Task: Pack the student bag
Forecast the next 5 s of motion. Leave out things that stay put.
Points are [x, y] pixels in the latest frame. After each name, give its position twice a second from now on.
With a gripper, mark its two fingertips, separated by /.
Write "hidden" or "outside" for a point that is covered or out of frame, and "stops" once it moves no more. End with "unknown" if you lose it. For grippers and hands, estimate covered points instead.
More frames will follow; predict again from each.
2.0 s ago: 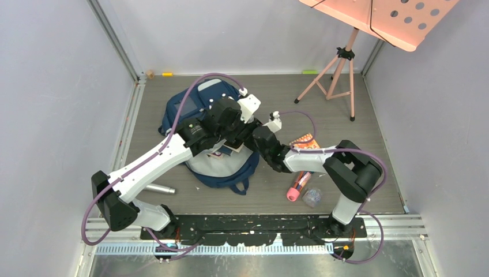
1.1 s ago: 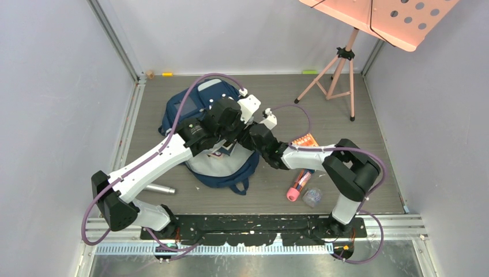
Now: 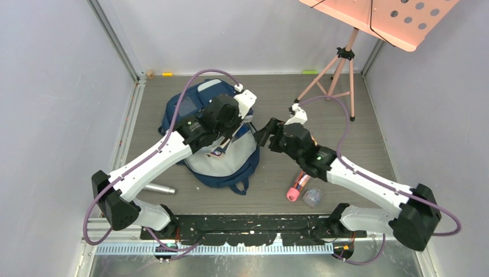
navy blue backpack: [212, 134] [220, 130] [226, 125] stops
robot's left gripper: [232, 122]/[233, 123] [262, 111]/[263, 111] [235, 119]/[256, 130] [183, 145]/[201, 137] [180, 146]/[192, 135] [182, 154]/[191, 144] [187, 152]/[193, 142] [190, 146]/[191, 145] [191, 146]/[191, 145] [189, 145]/[189, 144] [184, 140]/[185, 139]
robot's right gripper: [255, 134]/[270, 138] [280, 144]/[296, 149] [282, 149]/[297, 152] [242, 161]/[254, 161] [210, 163]/[219, 162] [201, 173]/[210, 171] [203, 164]/[210, 163] [206, 160]/[214, 160] [208, 158]/[210, 157] [211, 160]/[212, 160] [211, 167]/[212, 167]

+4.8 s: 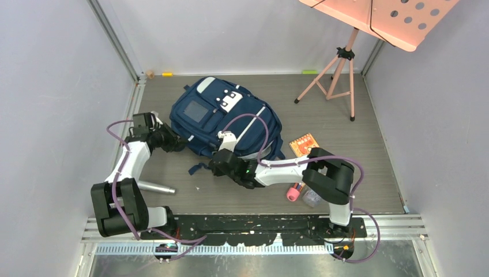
navy blue backpack: [225, 122] [222, 124] [220, 125] [220, 126] [218, 126] [218, 125] stops
robot's left gripper: [186, 142]/[187, 141] [181, 137]/[182, 136] [176, 128]/[177, 127] [172, 124]/[179, 119] [175, 145]/[190, 137] [194, 170]/[206, 161] [199, 168]/[209, 159] [200, 159]/[200, 158] [181, 150]/[182, 150] [167, 138]/[179, 129] [220, 145]/[234, 151]
robot's right gripper: [211, 165]/[211, 165] [220, 174]/[221, 174] [227, 176]/[228, 176] [231, 177]/[232, 176] [225, 178]/[226, 178] [222, 179]/[223, 179] [222, 180]/[222, 179] [228, 173]/[229, 173] [246, 162]/[247, 162] [254, 157]/[254, 157] [253, 161]/[253, 161]

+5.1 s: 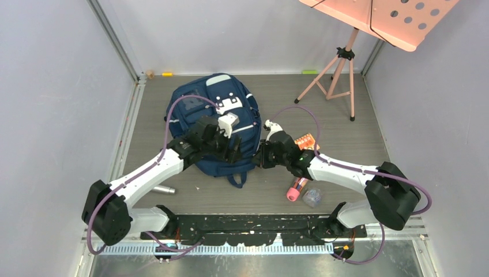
navy blue backpack: [213, 125] [214, 126] [214, 127] [215, 129] [215, 130] [218, 131] [219, 131] [219, 131] [219, 134] stops
robot's left gripper: [228, 148]/[241, 156] [240, 152]/[248, 158] [243, 158]/[244, 158] [227, 159]/[227, 159] [213, 160]/[213, 160] [228, 155]/[240, 160] [253, 150]/[266, 157] [259, 151]/[260, 152] [248, 155]/[249, 155] [234, 162]/[234, 162] [223, 164]/[224, 165]
robot's right gripper: [253, 161]/[253, 161] [252, 161]/[253, 161] [256, 159]/[257, 159] [257, 154]/[257, 154] [253, 153]/[253, 153] [267, 151]/[268, 151] [268, 151]/[268, 151] [269, 152]/[270, 152] [267, 151]/[268, 151] [269, 150]/[270, 150] [268, 146]/[269, 146]

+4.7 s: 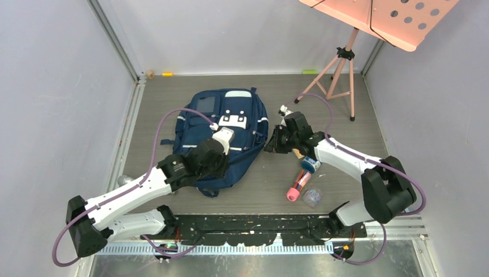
navy blue backpack: [219, 138] [218, 137] [220, 137] [223, 138] [223, 138] [223, 138] [223, 138] [223, 139] [223, 142] [224, 144] [225, 146]
robot's left gripper: [225, 164]/[226, 165] [221, 163]/[222, 163] [206, 162]/[225, 169] [191, 153]/[213, 150] [185, 153]/[200, 147] [190, 156]/[198, 152] [192, 154]/[194, 153] [191, 152]/[192, 152] [189, 154]/[190, 153] [187, 155]/[188, 154] [183, 155]/[193, 150]
robot's right gripper: [268, 149]/[269, 149] [266, 143]/[266, 143] [275, 133]/[284, 135] [268, 132]/[278, 131] [257, 135]/[265, 130] [255, 137]/[261, 133] [259, 136]/[259, 136] [260, 141]/[260, 141] [258, 158]/[259, 158] [253, 171]/[253, 171] [249, 178]/[249, 178]

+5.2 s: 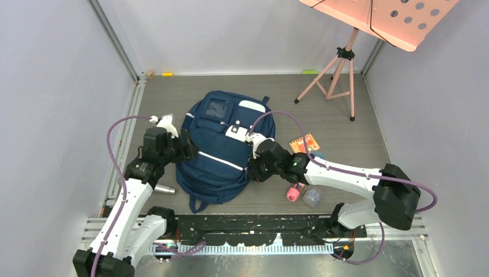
robot's left gripper: [184, 150]/[198, 148] [194, 152]/[208, 160] [215, 160]/[224, 176] [221, 161]/[228, 176] [226, 167]/[227, 168] [231, 156]/[231, 157] [234, 154]/[235, 154] [235, 151]/[235, 151] [233, 145]/[233, 145] [229, 132]/[229, 132] [226, 131]/[227, 131]
robot's right gripper: [249, 175]/[250, 175] [257, 170]/[257, 170] [257, 169]/[257, 169] [257, 169]/[257, 169] [257, 167]/[258, 167] [259, 168]/[259, 167] [253, 172]/[254, 172] [229, 173]/[229, 173] [210, 174]/[210, 174] [214, 175]/[229, 163] [280, 135]/[305, 135]

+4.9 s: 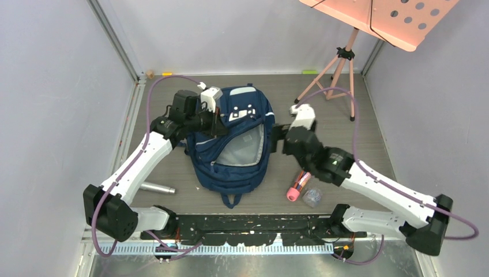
small blue jar: hidden [312, 161] [310, 163] [311, 163] hidden [255, 145] hidden [251, 138] hidden hidden [248, 132]
robot's right gripper: [270, 138]/[294, 135] [313, 155]/[334, 165] [308, 157]/[327, 168] [305, 161]/[320, 168] [301, 146]/[317, 151] [247, 156]/[261, 154] [240, 141]/[255, 138] [247, 149]/[264, 144] [242, 145]/[251, 142] [237, 136]/[251, 133] [258, 149]/[279, 146]

